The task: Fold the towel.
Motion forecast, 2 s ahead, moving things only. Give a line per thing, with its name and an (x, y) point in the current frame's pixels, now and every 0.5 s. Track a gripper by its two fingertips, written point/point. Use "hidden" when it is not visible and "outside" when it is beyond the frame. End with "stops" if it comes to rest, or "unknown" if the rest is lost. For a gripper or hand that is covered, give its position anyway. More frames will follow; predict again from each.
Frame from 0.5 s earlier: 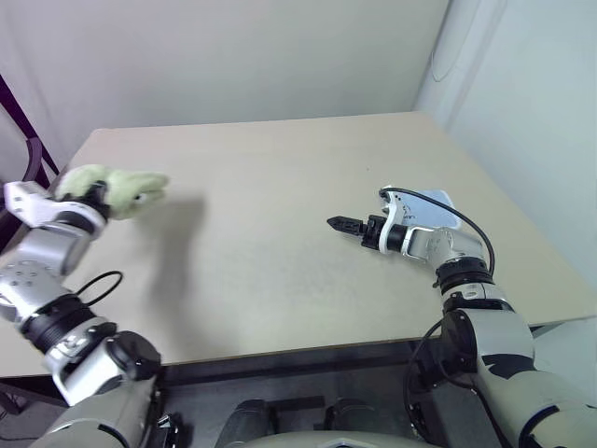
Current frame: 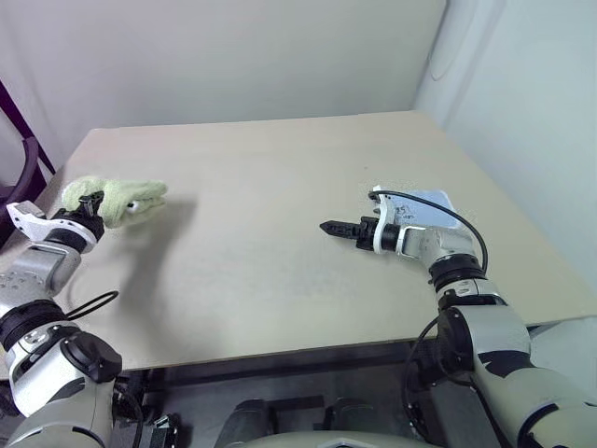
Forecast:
green towel: (113, 201) (129, 242) (125, 249) (124, 252) (130, 248)
left gripper: (99, 193)/(101, 200) (119, 243)/(120, 250) (115, 251)/(116, 258) (114, 263)/(117, 285) (136, 268)/(132, 297)

